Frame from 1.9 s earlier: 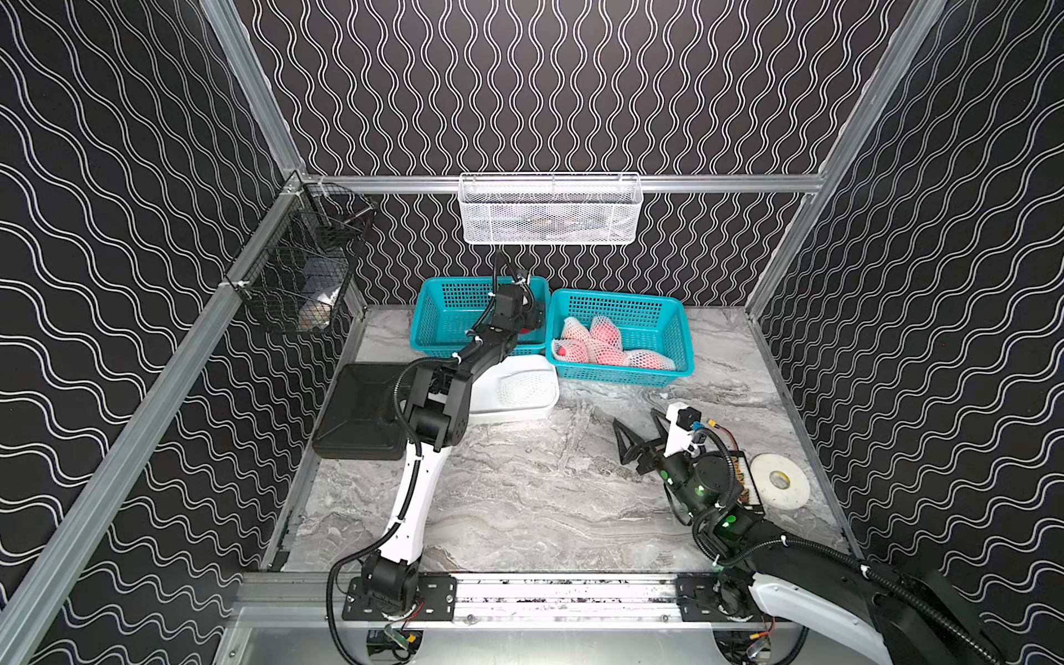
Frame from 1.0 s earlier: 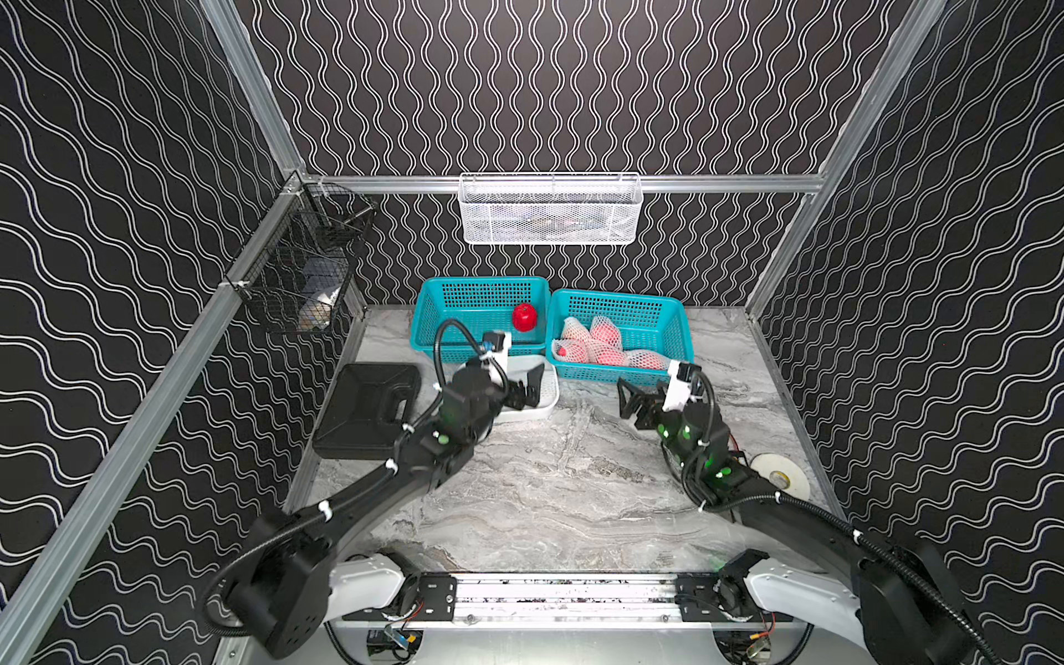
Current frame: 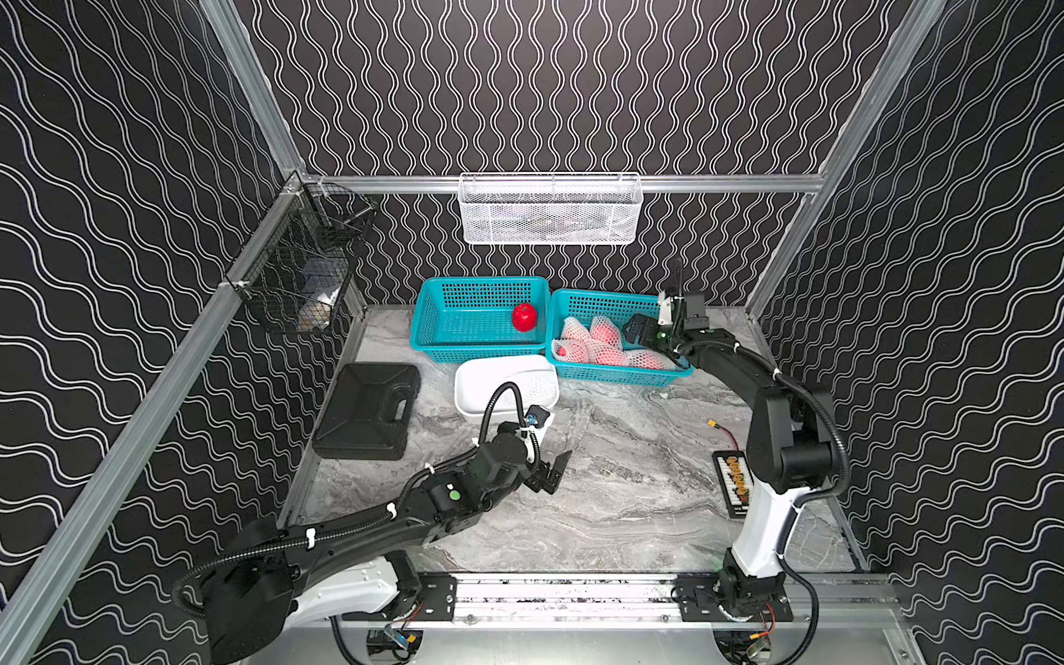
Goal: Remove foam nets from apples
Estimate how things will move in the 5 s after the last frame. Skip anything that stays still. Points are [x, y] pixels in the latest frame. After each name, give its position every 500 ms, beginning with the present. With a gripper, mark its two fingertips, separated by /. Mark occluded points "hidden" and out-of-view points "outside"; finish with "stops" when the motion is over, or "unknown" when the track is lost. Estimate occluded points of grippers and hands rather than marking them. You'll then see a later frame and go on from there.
red apple: [642, 359] [642, 359] [642, 359] [642, 359] hidden hidden [650, 337] [605, 417] [587, 456] [592, 441] [597, 427]
white foam net: [648, 359] [648, 359] [648, 359] [648, 359] [648, 359] [646, 350] [643, 336] [598, 414] [583, 454] [589, 440] [595, 427]
robot's right gripper: [623, 329]/[654, 339] [631, 322]/[666, 324] [635, 341]/[670, 341] [631, 358]/[665, 357] [626, 369]/[656, 368] [627, 355]/[651, 357] [632, 328]/[657, 331] [587, 408]/[609, 408] [563, 451]/[590, 444] [560, 422]/[593, 414] [591, 408]/[624, 410]

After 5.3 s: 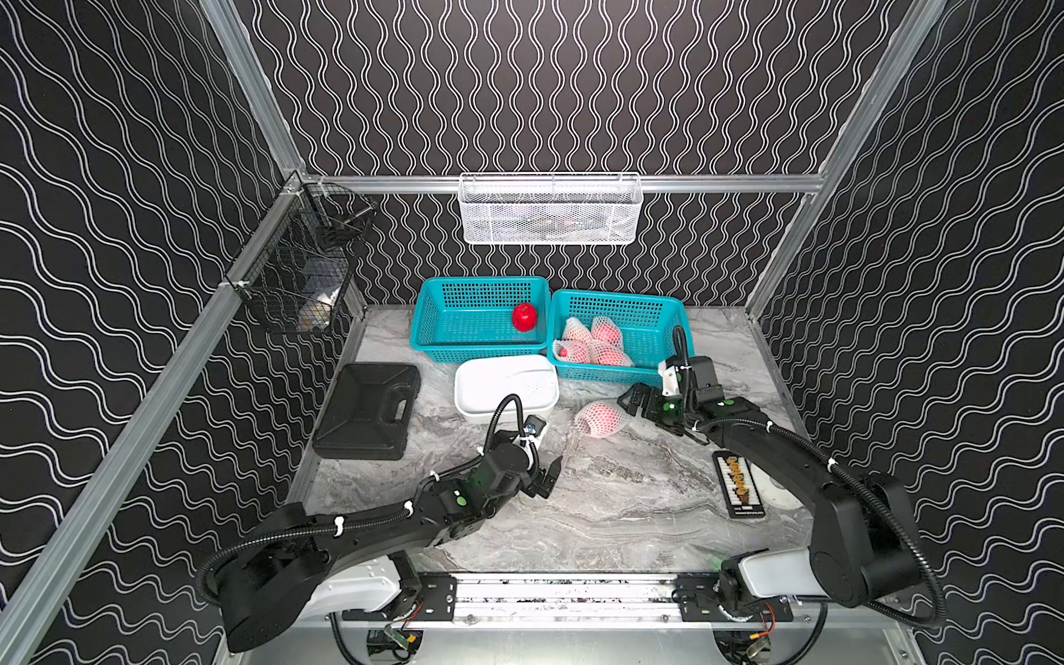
red apple: [600, 419] [600, 418] [600, 418] [599, 420] [595, 426] [589, 430] [584, 435] [574, 445] [567, 453] stops
white foam net: [598, 419] [598, 418] [598, 418] [597, 420] [595, 425] [589, 426] [584, 429] [575, 428] [553, 401] [515, 370] [488, 378]
robot's left gripper: [522, 434]/[560, 458] [523, 432]/[562, 457] [522, 431]/[561, 456] [520, 434]/[558, 458] [521, 434]/[559, 458] [521, 434]/[559, 458] [519, 433]/[557, 458] [513, 432]/[553, 456] [495, 415]/[539, 433] [450, 407]/[494, 407] [451, 423]/[493, 422]
robot's right gripper: [619, 401]/[652, 416] [623, 395]/[636, 427] [614, 391]/[622, 425] [609, 395]/[617, 422] [603, 401]/[616, 419] [594, 401]/[602, 408] [588, 404]/[592, 405] [569, 423]/[570, 423] [563, 387]/[564, 386] [519, 345]/[520, 346] [498, 353]/[504, 357]

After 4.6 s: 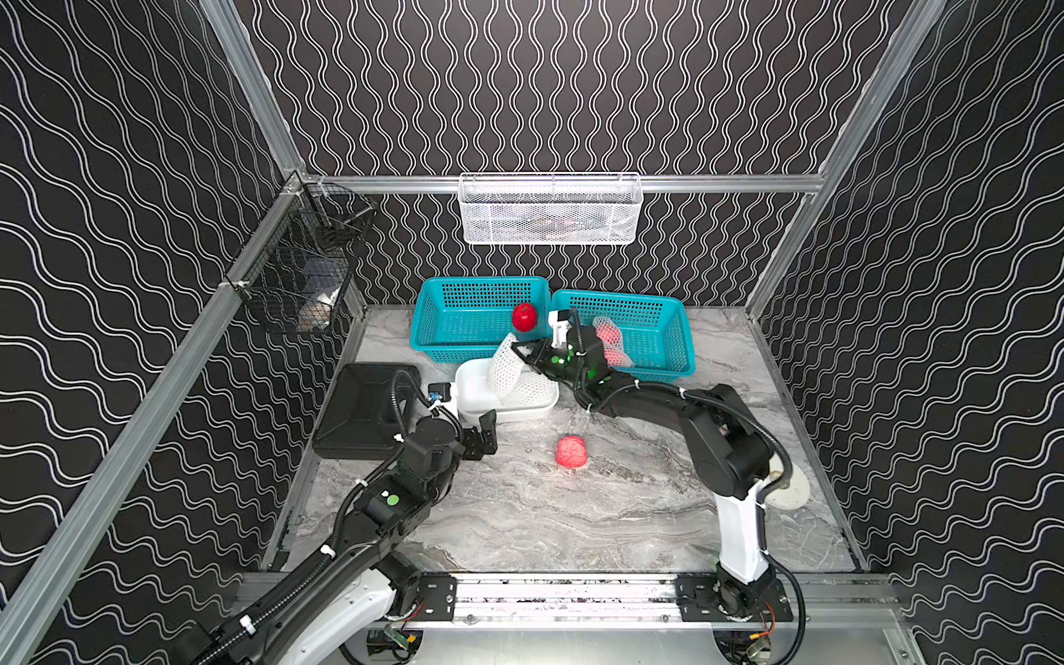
white foam net: [507, 367] [484, 381] [493, 382] [501, 384] [510, 386] [522, 390] stops
robot's left gripper: [451, 412]/[494, 412] [450, 422]/[493, 421] [447, 390]/[483, 387] [457, 375]/[484, 370] [480, 379]/[501, 376] [496, 384]/[518, 383] [511, 381]/[536, 385] [509, 390]/[534, 396] [504, 383]/[533, 392] [508, 381]/[549, 394] [560, 433]/[595, 457]
robot's right gripper: [512, 346]/[513, 347] [496, 352]/[507, 360] [503, 352]/[523, 356] [504, 369]/[516, 372] [506, 368]/[520, 372] [504, 350]/[529, 356] [550, 345]/[580, 350] [586, 372]/[620, 375] [597, 402]/[631, 401] [600, 423]/[634, 412] [605, 432]/[636, 414]

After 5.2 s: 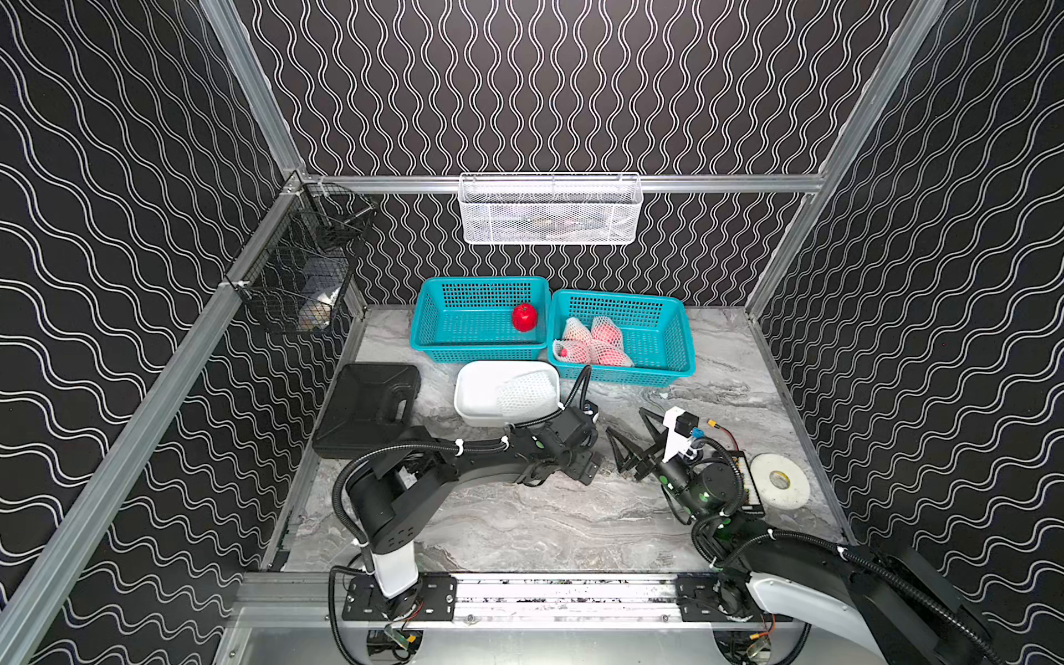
robot's left gripper: [561, 438]/[596, 461] [560, 438]/[582, 450] [528, 369]/[552, 378] [503, 305]/[526, 308] [511, 319]/[535, 322] [509, 325]/[542, 327] [503, 290]/[540, 292] [520, 372]/[561, 383] [543, 429]/[580, 452] stops
robot's right gripper: [609, 429]/[640, 411] [609, 429]/[640, 413] [594, 435]/[622, 413] [606, 425]/[636, 407] [606, 427]/[637, 410] [608, 425]/[638, 409] [631, 394]/[668, 391] [626, 312]/[657, 324] [604, 329]/[633, 337] [595, 328]/[622, 333] [591, 330]/[614, 334]

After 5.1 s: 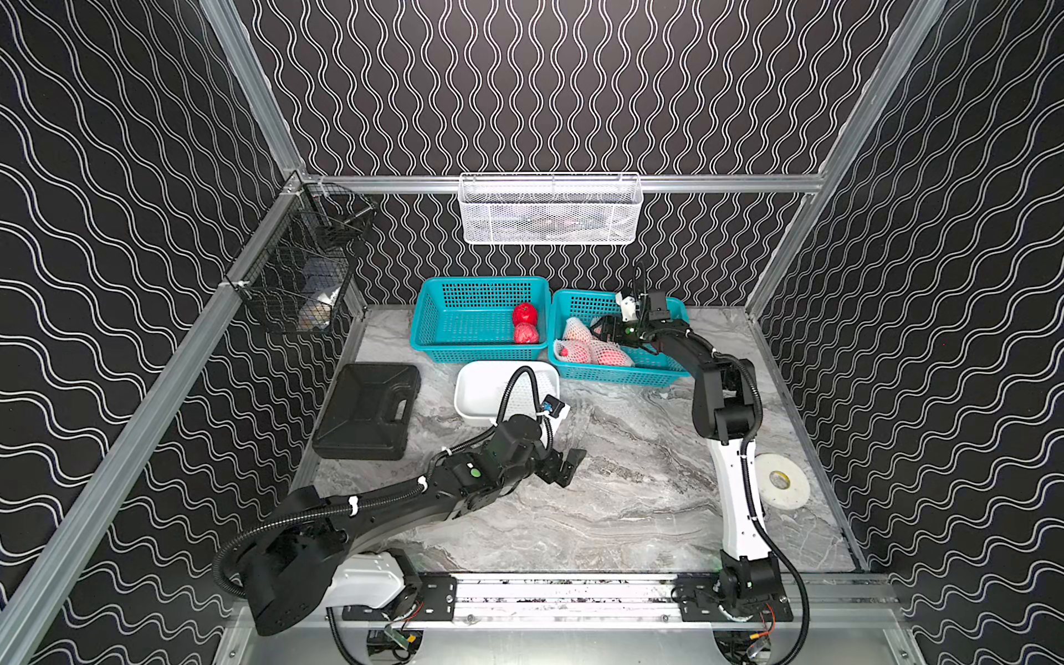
red apple: [605, 331] [612, 321] [624, 309] [624, 321] [588, 424] [575, 442] [567, 456] [567, 470] stops
white foam net: [605, 332] [612, 326] [624, 315] [624, 329] [588, 431] [577, 448] [572, 460] [569, 470] stops
robot's left gripper: [549, 429]/[585, 454] [544, 425]/[581, 450] [536, 419]/[574, 443] [531, 419]/[570, 441] [507, 427]/[547, 442] [504, 427]/[544, 441] [501, 426]/[541, 440] [506, 432]/[544, 451] [504, 444]/[542, 463] stops
robot's right gripper: [591, 330]/[613, 334] [601, 323]/[616, 327] [613, 302]/[629, 306] [620, 301]/[637, 302] [575, 433]/[591, 420] [563, 447]/[581, 437] [552, 450]/[582, 437] [574, 463]/[603, 449] [563, 485]/[588, 472] [562, 500]/[581, 490] [572, 485]/[580, 481]

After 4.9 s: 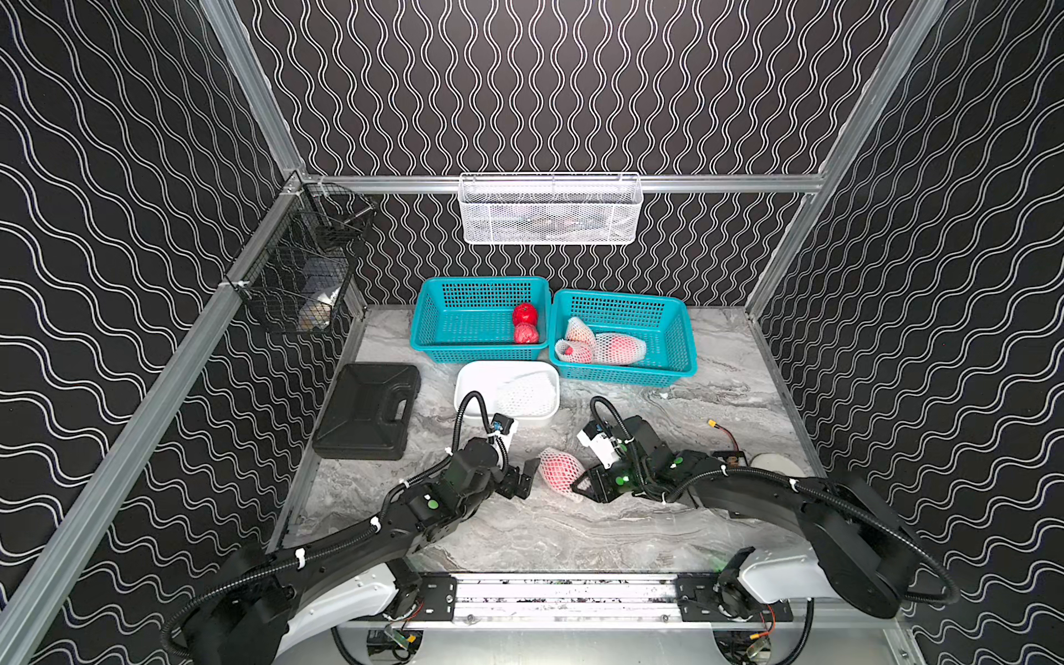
red apple: [560, 472] [559, 462] [562, 457] [565, 452] [551, 453] [542, 454] stops
white foam net: [562, 472] [562, 464] [564, 459] [566, 453] [559, 446] [520, 392] [508, 388] [509, 391] [513, 392] [520, 392] [522, 392]
robot's left gripper: [500, 443]/[539, 461] [494, 440]/[534, 458] [485, 434]/[527, 449] [486, 432]/[527, 448] [484, 433]/[526, 449] [455, 372]/[495, 375] [447, 363]/[465, 360] [476, 372]/[491, 371] [493, 384]/[505, 383] stops
robot's right gripper: [572, 489]/[581, 484] [571, 471]/[575, 469] [565, 455]/[569, 454] [573, 460]/[576, 459] [572, 455]/[575, 454] [531, 392]/[534, 392] [504, 392]/[507, 391] [511, 397]/[518, 396] [510, 394]/[520, 392] [508, 379]/[529, 373] [555, 414]/[579, 401]

